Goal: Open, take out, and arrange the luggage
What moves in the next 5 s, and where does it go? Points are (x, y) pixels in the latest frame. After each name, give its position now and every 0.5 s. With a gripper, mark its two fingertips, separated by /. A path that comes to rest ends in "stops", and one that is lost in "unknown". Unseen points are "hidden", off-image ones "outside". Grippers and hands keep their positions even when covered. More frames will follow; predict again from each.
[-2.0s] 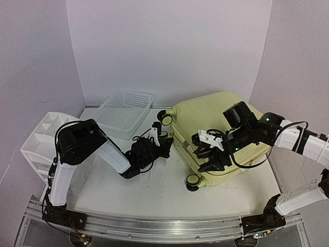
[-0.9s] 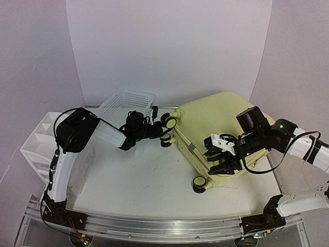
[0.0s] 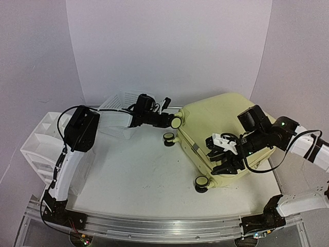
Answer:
pale yellow suitcase: (224, 138) (225, 138) (228, 135) (224, 133) (219, 132) (215, 131) (215, 131) (215, 131) (214, 130) (203, 123) (200, 120)
white perforated basket: (123, 114) (123, 114) (111, 115) stops
robot's left gripper: (175, 123)/(175, 123) (167, 123)/(171, 122) (132, 89)/(143, 87) (126, 110)/(136, 110) (129, 136)/(140, 141) (174, 157)/(185, 168) (177, 147)/(193, 161) (158, 93)/(173, 102) (172, 109)/(181, 114) (160, 122)/(167, 125) (164, 135)/(171, 137)
robot's right gripper: (212, 174)/(209, 158) (212, 173)/(210, 158) (194, 157)/(197, 144) (155, 115)/(165, 109) (171, 116)/(189, 110) (245, 132)/(264, 134) (245, 129)/(263, 132) (247, 137)/(265, 141) (245, 141)/(263, 146) (232, 137)/(251, 140) (232, 145)/(245, 146)

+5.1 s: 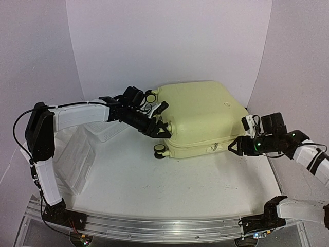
pale yellow suitcase: (200, 119) (200, 119) (200, 119) (200, 119) (199, 121) (196, 125) (192, 129) (187, 133) (189, 134) (191, 134) (192, 134)
robot's left gripper: (164, 136)/(171, 137) (163, 136)/(170, 137) (163, 135)/(170, 136) (162, 133)/(169, 134) (156, 132)/(164, 134) (147, 134)/(156, 136) (136, 134)/(145, 138) (123, 129)/(134, 134) (186, 100)/(199, 110) (217, 125)/(224, 134) (185, 125)/(197, 140)
robot's right gripper: (229, 148)/(239, 149) (216, 144)/(223, 144) (214, 145)/(220, 145) (217, 144)/(217, 144) (230, 145)/(231, 145) (246, 147)/(246, 147) (238, 149)/(238, 148) (230, 168)/(230, 168) (231, 166)/(231, 166) (237, 165)/(237, 164) (238, 165)/(238, 165)

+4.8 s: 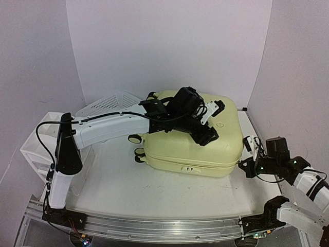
pale yellow suitcase: (192, 134) (192, 134) (192, 134) (192, 134) (191, 133) (190, 133) (186, 130) (187, 135) (189, 144) (191, 143) (192, 142)
robot's left gripper: (207, 126)/(216, 138) (141, 115)/(155, 128) (142, 129)/(151, 136) (142, 139)/(145, 143) (139, 139)/(143, 143) (139, 139)/(144, 143) (139, 140)/(144, 143) (127, 137)/(138, 143) (132, 101)/(146, 104) (159, 108)/(172, 112) (159, 108)/(171, 113)
robot's right gripper: (239, 164)/(239, 164) (237, 165)/(237, 165) (238, 165)/(238, 165) (241, 163)/(241, 163) (242, 159)/(242, 159) (242, 152)/(242, 152) (234, 136)/(234, 136) (237, 150)/(237, 150) (242, 164)/(242, 164) (244, 157)/(244, 157) (244, 146)/(244, 146)

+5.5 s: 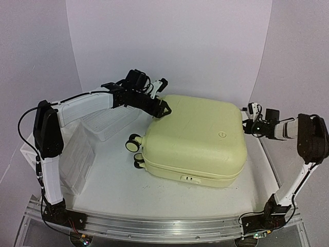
pale yellow suitcase: (193, 141) (196, 141) (197, 143) (198, 143) (199, 138) (198, 136) (197, 136) (197, 137) (196, 137) (192, 135) (188, 134)
robot's left gripper: (158, 108)/(169, 114) (138, 115)/(154, 119) (138, 144)/(155, 135) (143, 119)/(157, 112) (155, 98)/(169, 97) (179, 138)/(190, 155) (208, 176)/(208, 191) (215, 173)/(215, 185) (209, 177)/(210, 181) (196, 176)/(197, 179) (192, 175)/(192, 178)
robot's right gripper: (241, 123)/(241, 123) (241, 123)/(241, 123) (247, 133)/(247, 133) (255, 148)/(255, 148) (249, 154)/(249, 154) (245, 156)/(245, 156) (244, 157)/(244, 157) (248, 144)/(248, 144) (249, 149)/(254, 154) (243, 158)/(247, 162) (223, 178)/(233, 175)

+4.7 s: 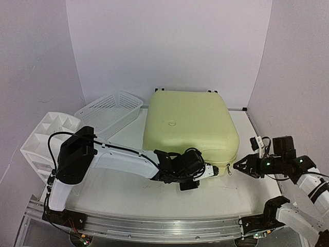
pale yellow suitcase: (190, 134) (187, 133) (186, 133) (184, 133) (183, 133) (182, 133) (181, 133) (181, 133) (181, 133) (177, 133) (169, 134)
robot's left gripper: (195, 176)/(196, 178) (190, 175)/(191, 177) (188, 174)/(188, 177) (184, 174)/(185, 177) (184, 174)/(184, 177) (183, 174)/(184, 177) (183, 174)/(184, 177) (185, 174)/(186, 176) (182, 174)/(183, 177) (177, 175)/(178, 178) (171, 172)/(174, 180)
robot's right gripper: (234, 166)/(239, 168) (220, 178)/(231, 172) (220, 167)/(226, 164) (231, 162)/(233, 161) (221, 171)/(231, 169) (217, 168)/(221, 172) (215, 168)/(216, 168) (223, 167)/(223, 167) (230, 163)/(230, 163) (226, 153)/(226, 153) (225, 147)/(234, 147)

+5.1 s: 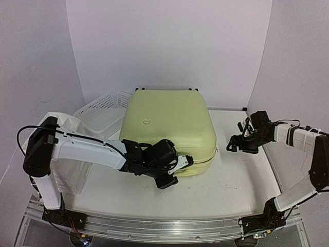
pale yellow suitcase: (168, 134) (168, 134) (168, 134) (173, 133) (204, 133) (237, 134) stops
robot's left gripper: (170, 170)/(176, 182) (130, 111)/(145, 116) (119, 123)/(133, 113) (128, 120)/(140, 110) (170, 120)/(183, 113) (198, 133)/(211, 128) (170, 134)/(181, 131) (141, 142)/(153, 141) (134, 137)/(146, 137) stops
robot's right gripper: (227, 148)/(242, 150) (230, 126)/(244, 133) (204, 124)/(220, 130) (207, 121)/(225, 128) (245, 122)/(264, 130) (257, 122)/(277, 121) (217, 148)/(231, 127) (201, 159)/(202, 154) (205, 155)/(205, 155) (209, 155)/(209, 155) (212, 153)/(212, 152)

